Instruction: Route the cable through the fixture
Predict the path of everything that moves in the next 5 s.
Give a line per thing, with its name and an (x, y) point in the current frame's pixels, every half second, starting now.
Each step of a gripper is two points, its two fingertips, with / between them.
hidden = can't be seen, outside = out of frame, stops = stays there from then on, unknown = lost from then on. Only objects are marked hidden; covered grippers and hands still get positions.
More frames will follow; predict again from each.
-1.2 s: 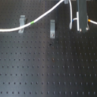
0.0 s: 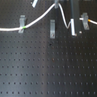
white cable with colored bands: (47, 12) (45, 8) (46, 10) (47, 11) (46, 11) (46, 12) (46, 16) (46, 19) (45, 23) (45, 23) (46, 24)
robot gripper: (57, 8)/(56, 6) (51, 8)/(50, 6) (51, 12)/(50, 10) (50, 14)/(49, 12) (46, 14)/(45, 13) (45, 17)/(44, 15) (46, 20)/(45, 18) (47, 23)/(46, 21) (45, 27)/(44, 25) (44, 28)/(43, 27) (45, 29)/(44, 28)

